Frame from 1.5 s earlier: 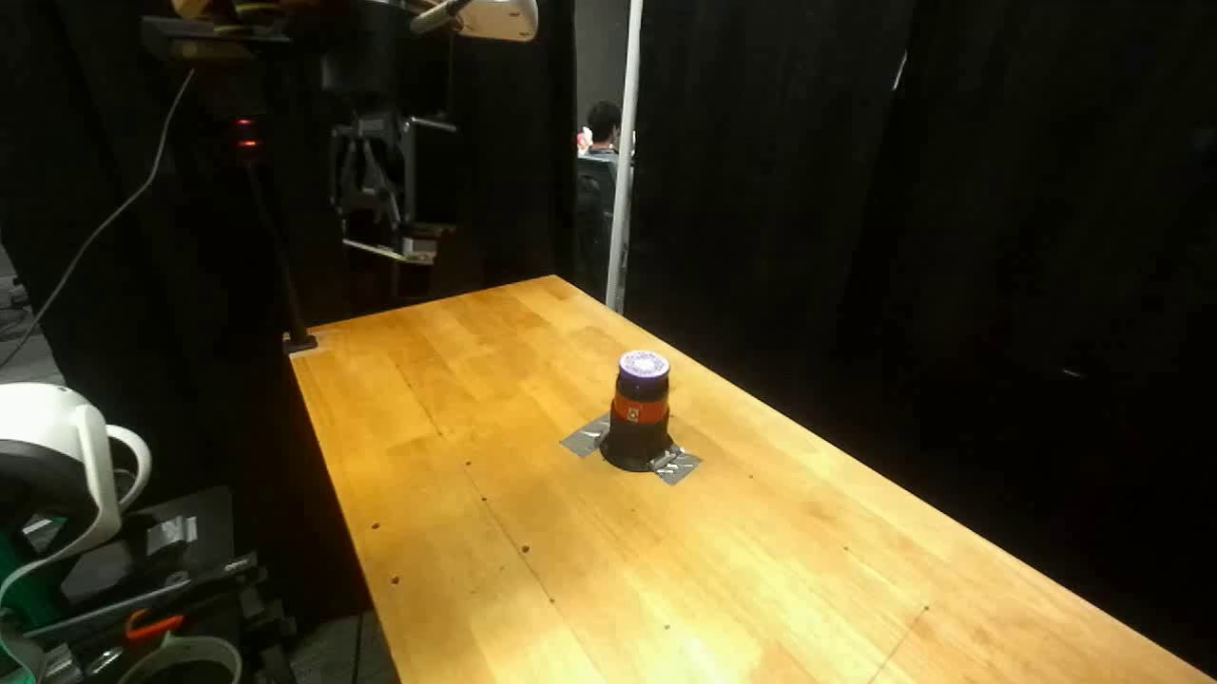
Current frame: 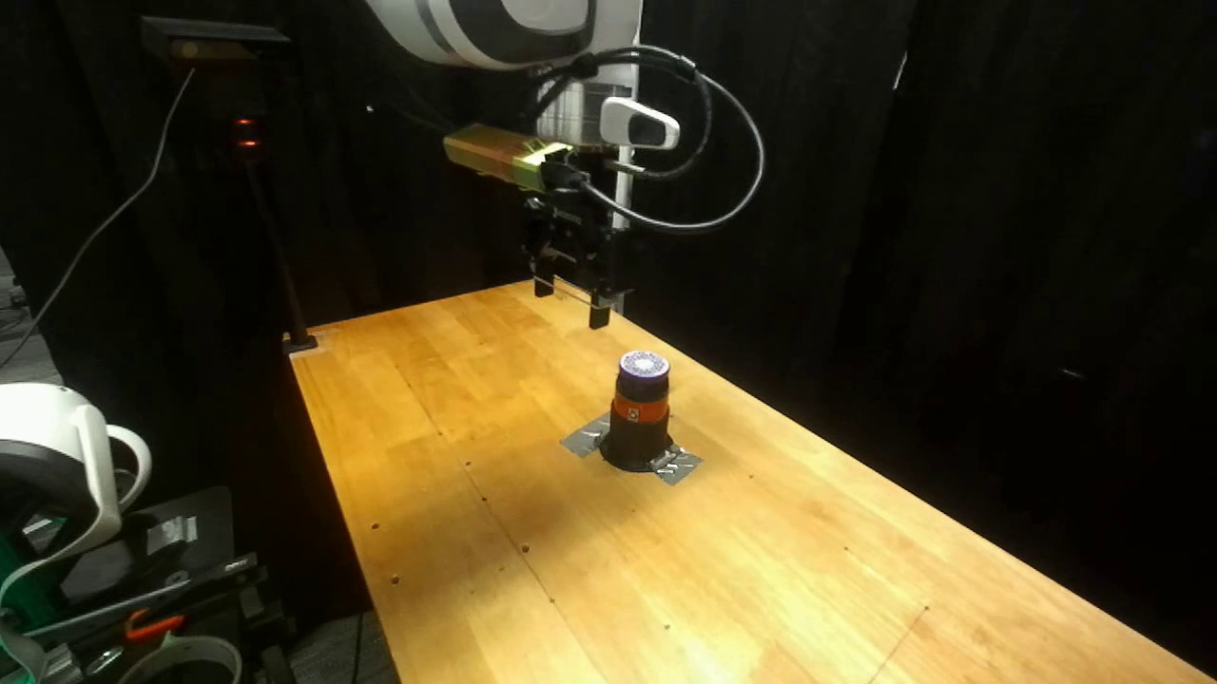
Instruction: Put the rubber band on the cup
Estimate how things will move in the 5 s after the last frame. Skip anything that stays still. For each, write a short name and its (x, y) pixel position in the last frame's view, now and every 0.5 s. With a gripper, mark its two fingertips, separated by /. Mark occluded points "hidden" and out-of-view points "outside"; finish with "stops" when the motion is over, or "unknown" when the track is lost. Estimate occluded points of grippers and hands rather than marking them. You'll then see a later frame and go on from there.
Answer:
thin rubber band: (572, 296) (625, 321) (647, 342) (652, 352) (648, 359) (640, 371) (634, 378) stops
gripper: (599, 326)/(547, 296) (652, 348)/(602, 318) (672, 369)/(625, 338) (675, 378)/(628, 346) (670, 385)/(623, 355) (659, 399)/(612, 368) (646, 411)/(600, 379) (656, 412)/(611, 381) (641, 406)/(596, 376) stops

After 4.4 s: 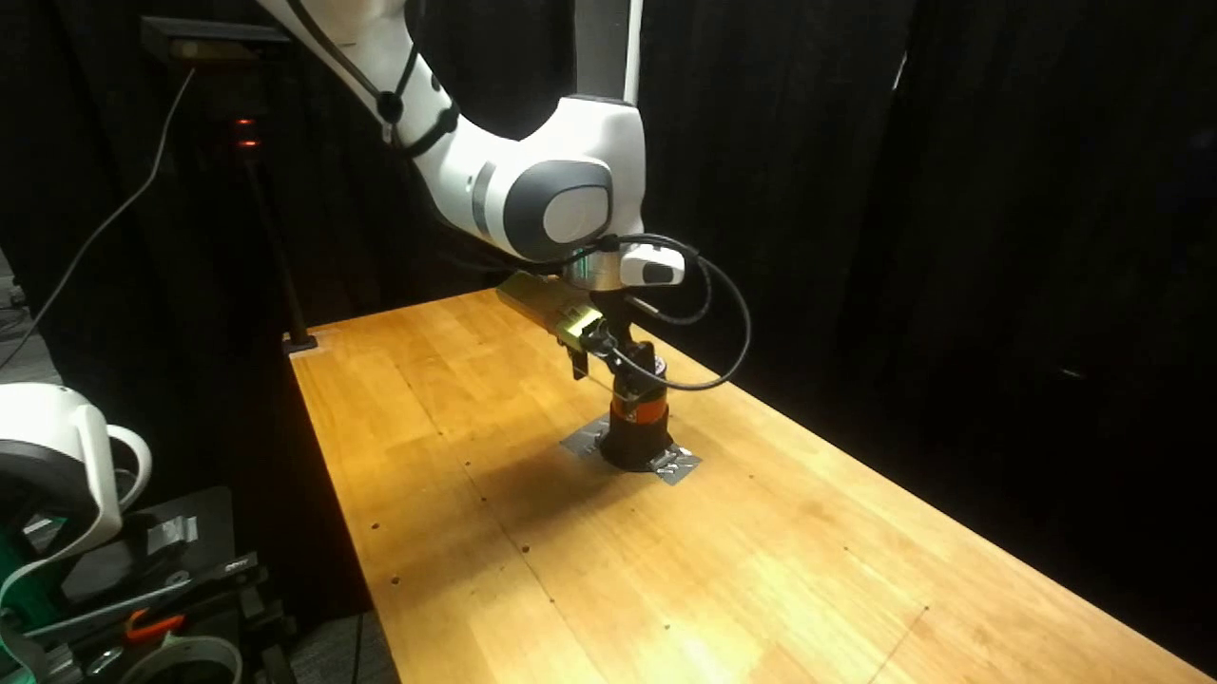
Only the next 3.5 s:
gripper: (626, 408)/(581, 377) (632, 407)/(587, 378) (639, 400)/(595, 373) (610, 392)/(587, 379) (596, 384)/(594, 382) (577, 378)/(576, 377) (563, 377)/(562, 376) (549, 371)/(548, 369)

